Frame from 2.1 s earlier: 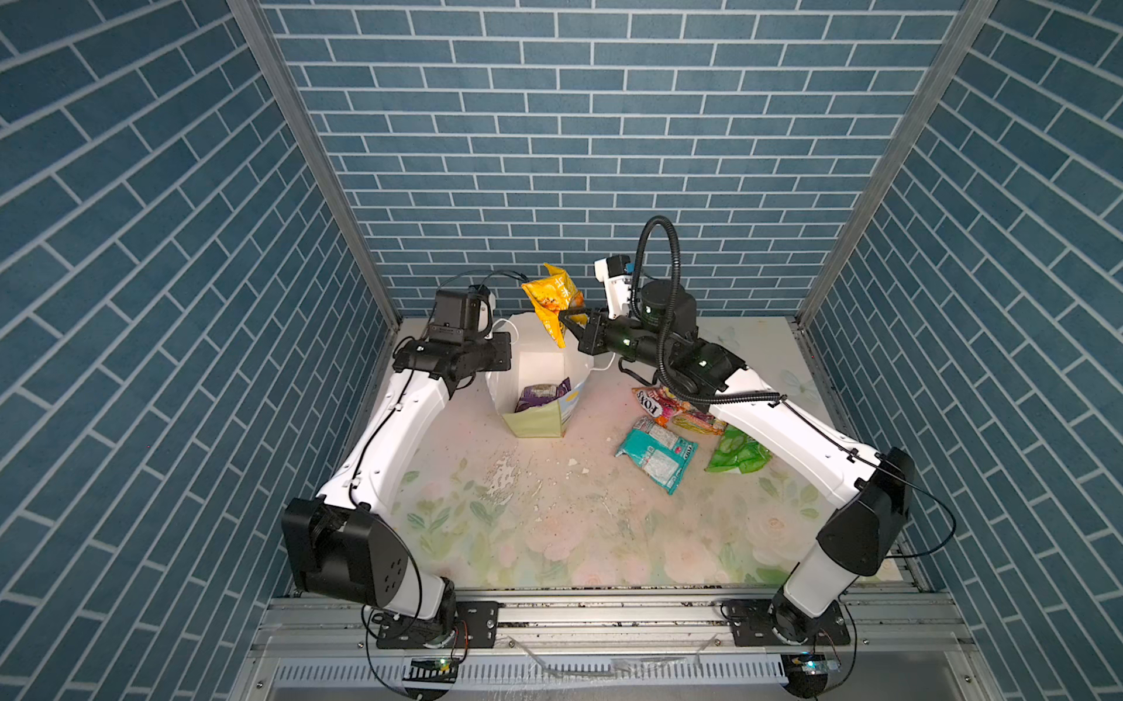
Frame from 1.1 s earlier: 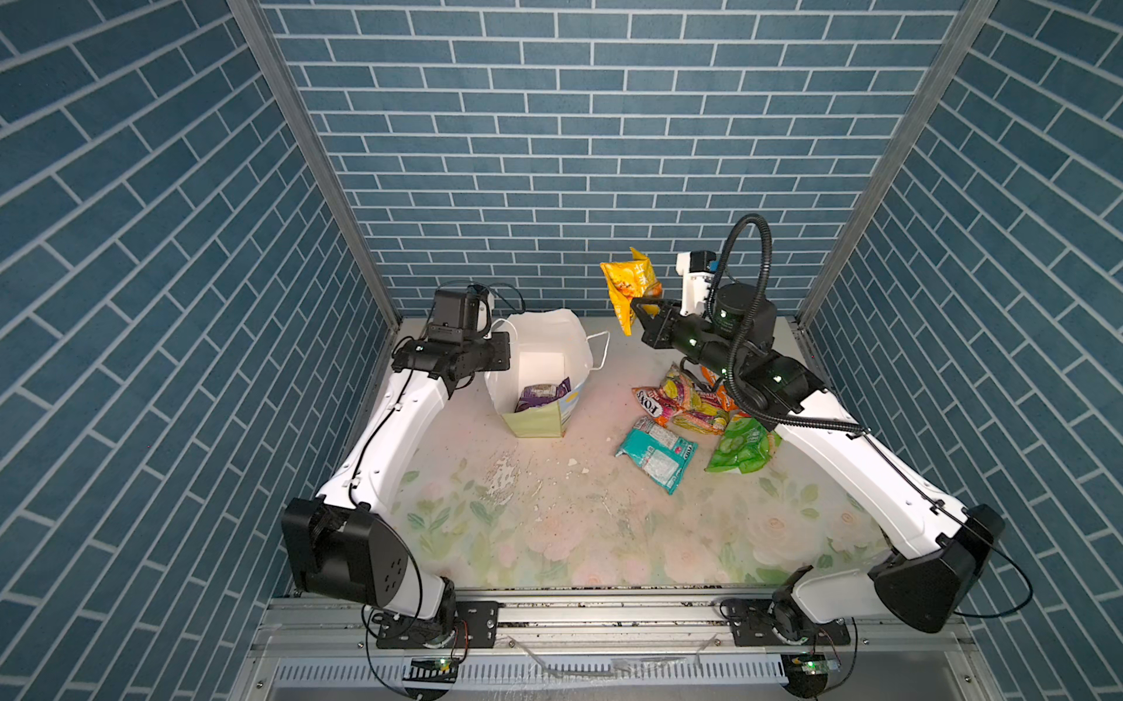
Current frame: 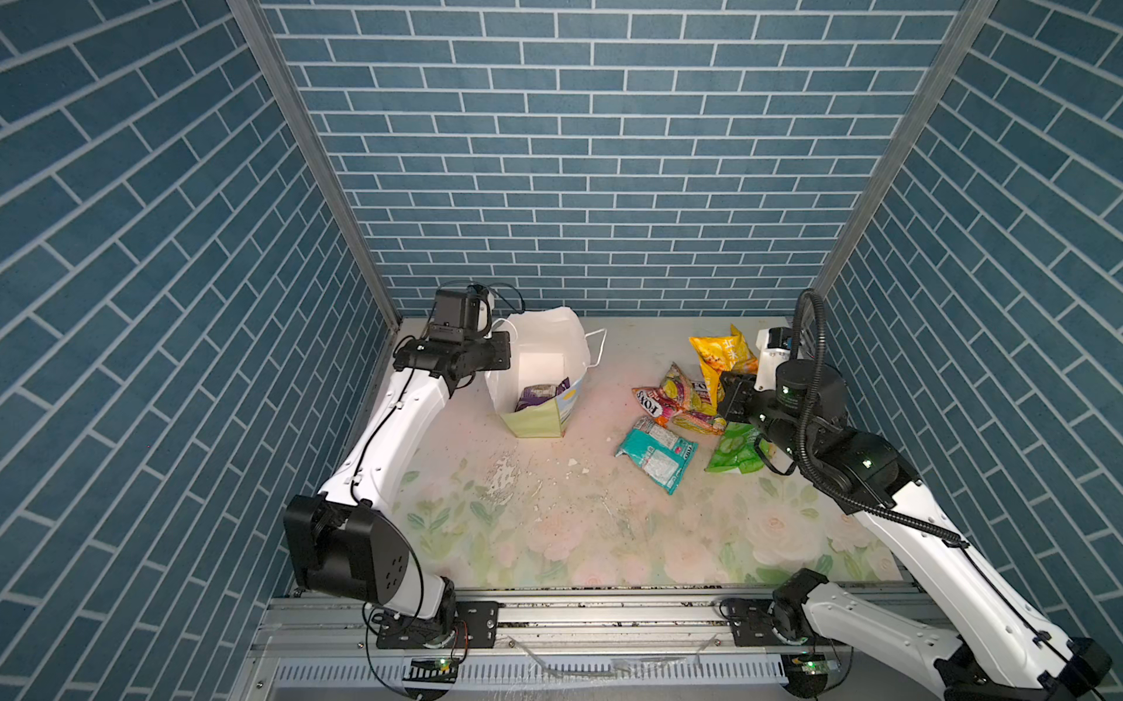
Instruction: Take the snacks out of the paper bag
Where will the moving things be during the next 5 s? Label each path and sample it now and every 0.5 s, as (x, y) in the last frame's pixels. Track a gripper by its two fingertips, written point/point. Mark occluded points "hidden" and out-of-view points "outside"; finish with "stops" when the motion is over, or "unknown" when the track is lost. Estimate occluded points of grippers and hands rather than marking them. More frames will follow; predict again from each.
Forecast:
paper bag: (540, 373) (540, 373) (540, 373) (540, 373) (540, 373) (540, 373) (542, 375) (500, 372) (504, 383) (522, 399) (518, 419)
yellow snack bag: (725, 363) (721, 394) (706, 410) (698, 421) (698, 433) stops
purple snack packet: (542, 394) (542, 394) (542, 394) (542, 394) (542, 394) (542, 394) (544, 396) (503, 391) hidden hidden hidden
robot's left gripper: (501, 348)/(502, 348) (500, 348)/(502, 348) (502, 348)/(504, 348) (503, 348)/(504, 348) (503, 348)/(505, 348) (503, 348)/(504, 348) (502, 348)/(504, 348) (483, 327)/(484, 327) (474, 326)/(476, 326) (539, 368)/(541, 369) (532, 387)/(533, 388)
robot's right gripper: (723, 375)/(724, 375) (724, 408)/(725, 409) (709, 418)/(710, 419) (694, 420)/(715, 428) (685, 401)/(716, 414) (646, 386)/(675, 389) (635, 384)/(666, 383) (648, 395)/(679, 393) (649, 422)/(678, 421) (641, 434)/(665, 436) (599, 454)/(624, 448)

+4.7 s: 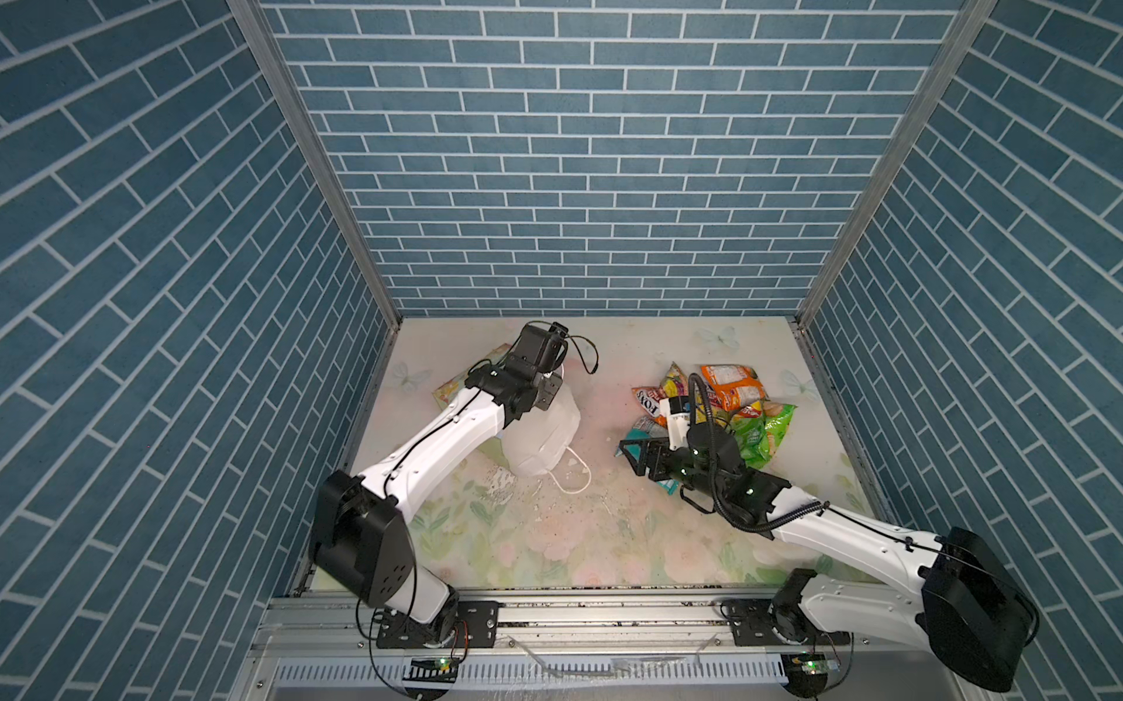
paper bag: (519, 407) (516, 429) (519, 433) (523, 435) (525, 436) (525, 436) (527, 436) (528, 436) (533, 435) (537, 433) (541, 431)
robot's right gripper: (620, 445)/(645, 443) (589, 455)/(616, 447) (559, 461)/(585, 448) (537, 464)/(563, 451) (529, 470)/(554, 458) (543, 457)/(569, 443) (531, 461)/(551, 447) (525, 465)/(542, 453) (535, 465)/(552, 456) (529, 461)/(548, 451) (525, 451)/(549, 443)

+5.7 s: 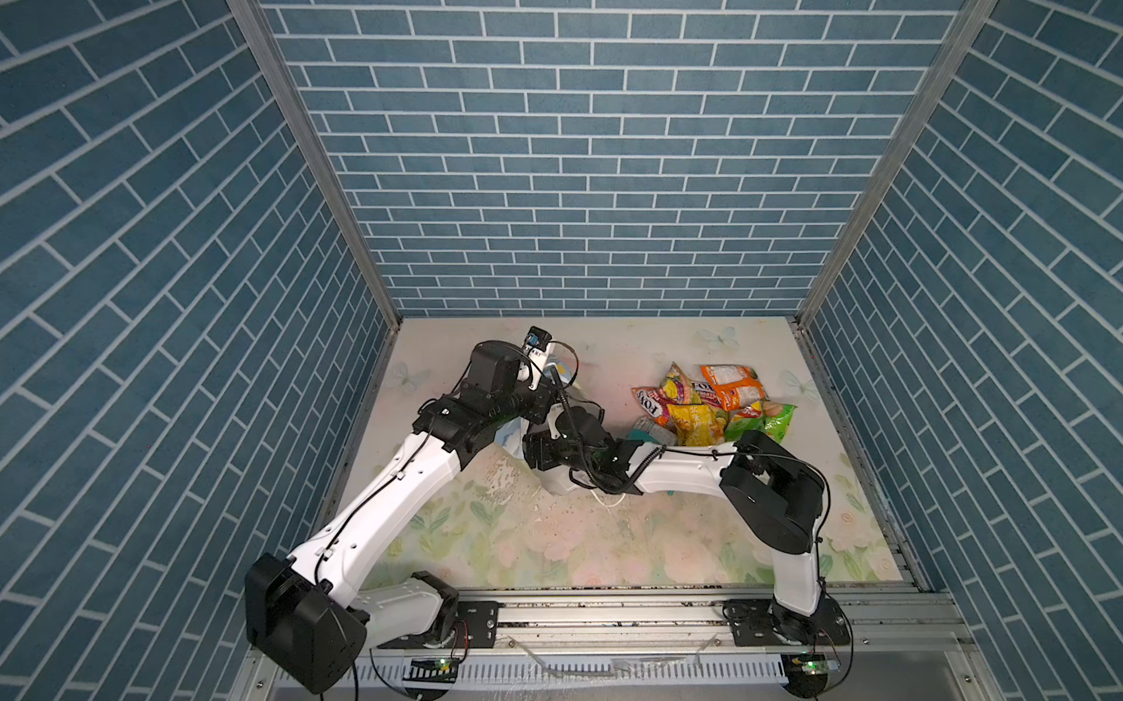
robot's left gripper: (549, 382)/(551, 383) (551, 382)/(553, 383) (556, 384)/(557, 385) (560, 387)/(561, 388) (564, 389)/(565, 390) (573, 392)/(575, 393) (574, 389)/(576, 389) (582, 392)/(583, 393) (587, 402)/(588, 403) (585, 402)/(586, 403) (577, 396)/(578, 397)
robot's right gripper: (514, 442)/(541, 435) (499, 436)/(532, 428) (499, 430)/(534, 424) (505, 427)/(533, 424) (525, 431)/(530, 431) (539, 434)/(539, 434) (538, 433)/(543, 432) (520, 440)/(546, 425) (520, 443)/(545, 423) (537, 425)/(538, 424) (549, 424)/(549, 423)

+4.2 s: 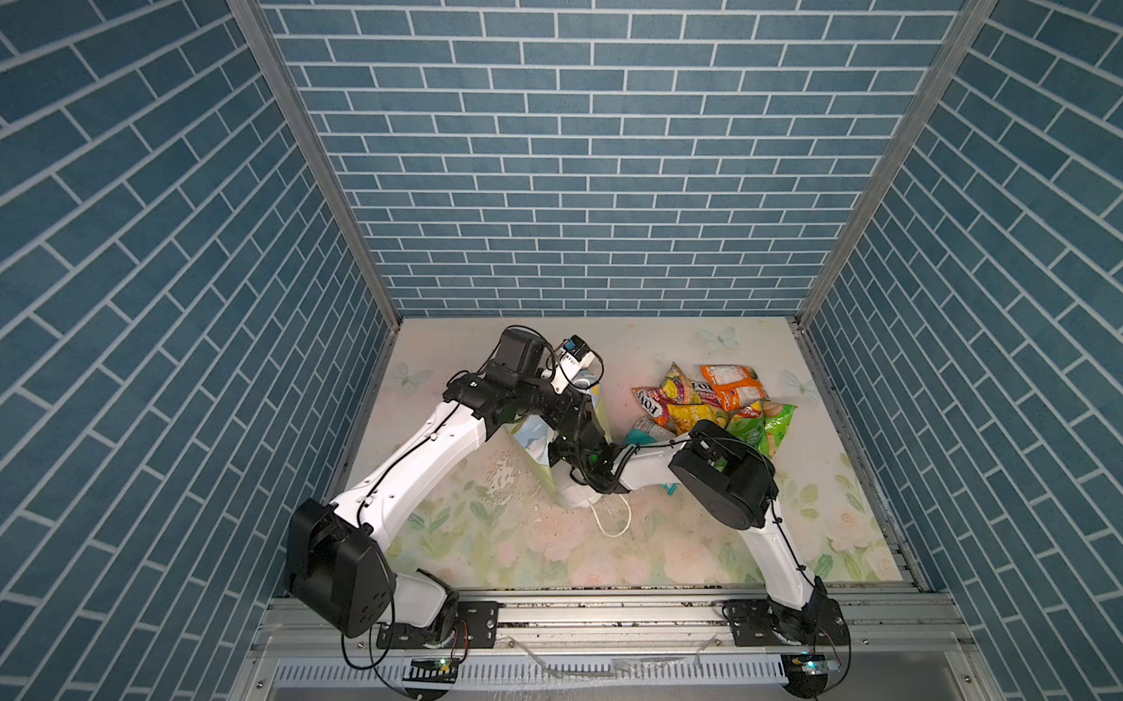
robot's right gripper: (523, 437)/(540, 423) (539, 425)/(540, 424) (553, 421)/(553, 421) (549, 426)/(553, 423) (531, 430)/(553, 415) (532, 412)/(533, 411) (554, 419)/(555, 419) (543, 422)/(559, 414) (527, 428)/(550, 412) (539, 406)/(541, 405) (548, 409)/(549, 409)

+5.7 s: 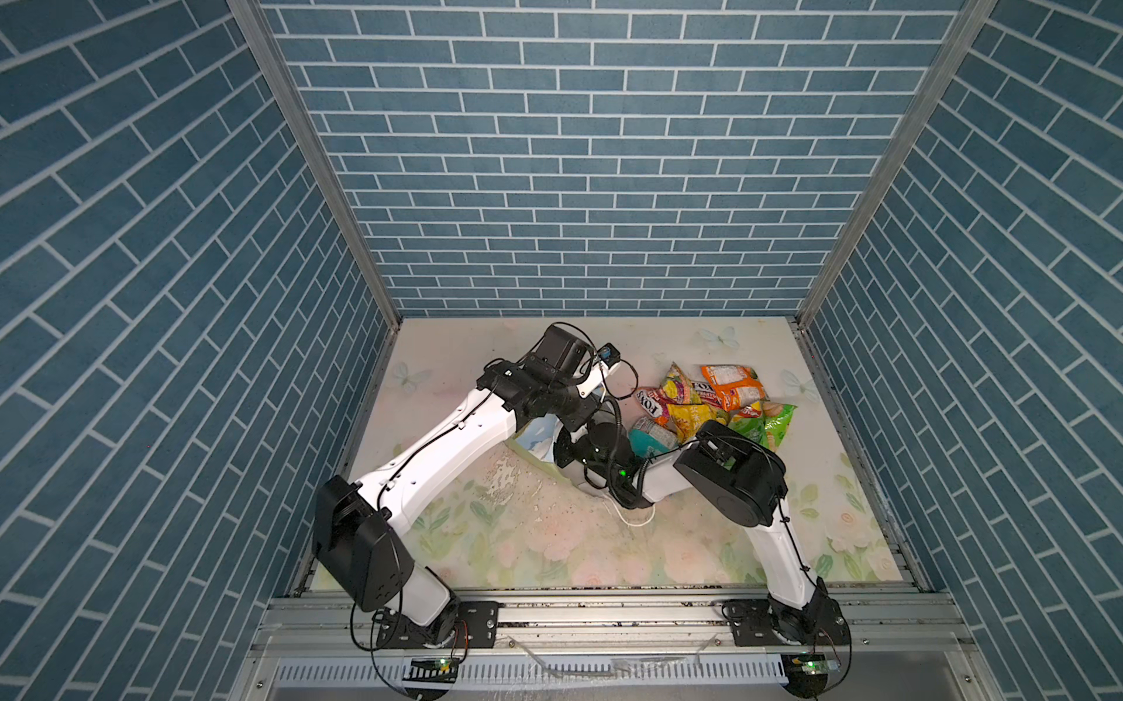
paper bag: (561, 422) (553, 413) (545, 405) (542, 403) (533, 402) (523, 402) (520, 406) (540, 423) (556, 424) (558, 424) (548, 423)
robot's left gripper: (588, 401)/(589, 402) (581, 390)/(582, 391) (573, 379)/(574, 381) (570, 371)/(570, 373) (569, 373)/(570, 374) (547, 374)/(549, 375) (539, 379)/(540, 380) (555, 396)/(556, 397) (568, 400)/(569, 401) (568, 394)/(569, 395) (557, 389)/(558, 390)
robot's right gripper: (536, 429)/(552, 419) (523, 436)/(544, 423) (499, 422)/(529, 408) (500, 421)/(528, 412) (480, 406)/(508, 399) (479, 403)/(500, 397) (498, 404)/(499, 404) (532, 420)/(533, 420) (518, 417)/(541, 412) (495, 423)/(526, 414) (498, 418)/(516, 415)

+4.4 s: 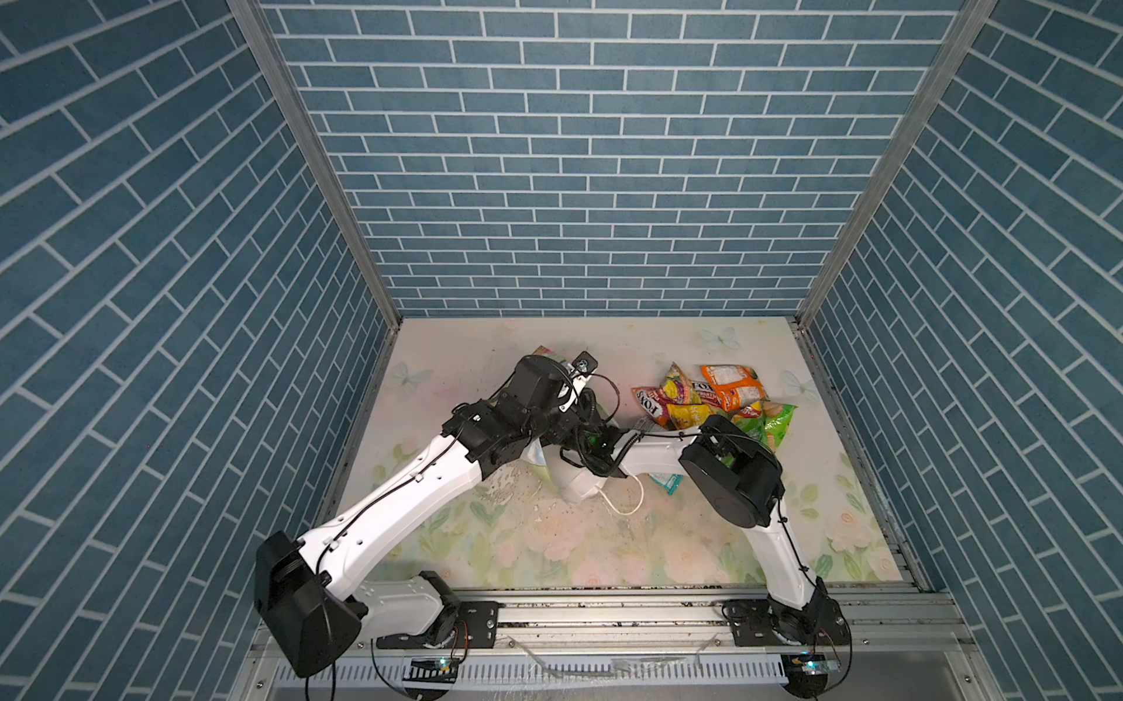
paper bag: (561, 424) (546, 423) (553, 425) (569, 419) (572, 400) (565, 391) (556, 384) (552, 380) (566, 384) stops
purple snack packet: hidden hidden hidden hidden hidden hidden hidden (598, 385) (618, 383) (631, 387) (662, 388)
robot's left gripper: (569, 398)/(570, 399) (556, 388)/(558, 389) (567, 394)/(569, 395) (573, 383)/(579, 388) (547, 363)/(589, 393) (544, 381)/(588, 407) (536, 364)/(579, 388) (522, 351)/(565, 372) (518, 360)/(560, 380) (512, 358)/(557, 376) (508, 349)/(557, 365)
robot's right gripper: (500, 423)/(531, 414) (491, 418)/(516, 413) (516, 422)/(523, 420) (530, 424)/(536, 423) (548, 413)/(552, 413) (561, 396)/(565, 397) (570, 380)/(574, 381) (593, 392)/(598, 392) (613, 398)/(617, 398) (633, 391)/(638, 392) (702, 388)/(707, 390)

